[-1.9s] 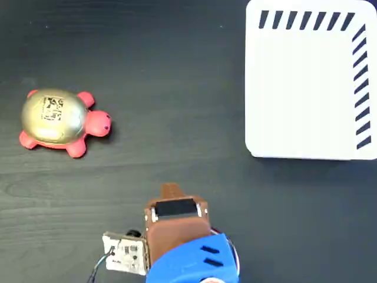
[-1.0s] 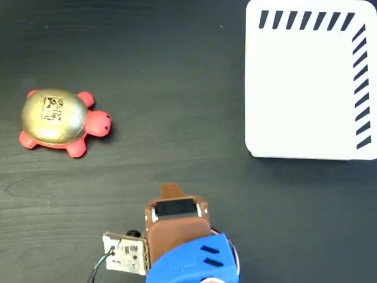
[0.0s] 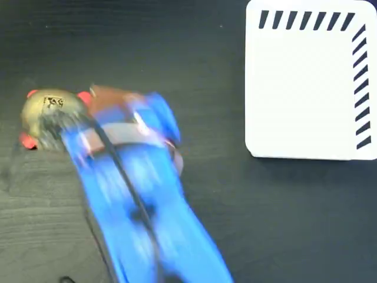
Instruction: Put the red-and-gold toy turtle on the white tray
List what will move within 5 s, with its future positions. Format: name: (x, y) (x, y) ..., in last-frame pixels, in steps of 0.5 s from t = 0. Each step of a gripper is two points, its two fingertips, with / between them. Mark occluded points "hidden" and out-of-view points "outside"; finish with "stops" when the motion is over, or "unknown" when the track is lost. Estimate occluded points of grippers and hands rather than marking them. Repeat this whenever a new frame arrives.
red-and-gold toy turtle: (62, 121) (62, 121) (62, 121) (62, 121) (62, 121) (62, 121) (62, 121) (63, 122) (64, 124) (64, 122) (72, 105)
brown robot gripper: (111, 99)/(113, 106) (61, 94)/(69, 123) (55, 81)/(55, 132) (57, 70)/(45, 139) (63, 77)/(45, 143) (66, 83)/(48, 145) (66, 85)/(50, 146) (66, 92)/(51, 147) (63, 103)/(54, 148) (62, 102)/(53, 145) (70, 82)/(62, 128)

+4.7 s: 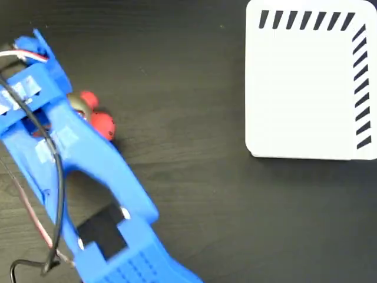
red-and-gold toy turtle: (64, 120) (76, 97) (101, 77) (211, 73) (295, 71) (308, 77) (316, 79) (314, 75) (310, 73) stops
brown robot gripper: (62, 100)/(53, 144) (74, 73)/(66, 120) (99, 48)/(92, 100) (214, 44)/(202, 95) (302, 43)/(285, 92) (315, 50)/(297, 96) (326, 50)/(305, 98) (333, 40)/(306, 98) (333, 33)/(304, 96) (288, 22)/(263, 67) (196, 3)/(183, 8)

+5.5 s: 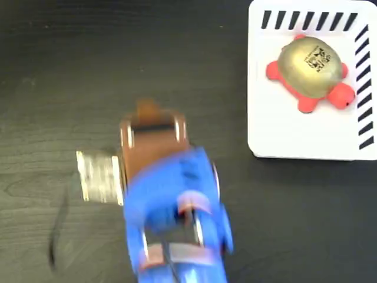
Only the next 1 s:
brown robot gripper: (147, 100)/(149, 108) (165, 173)/(166, 178) (173, 190)/(173, 195)

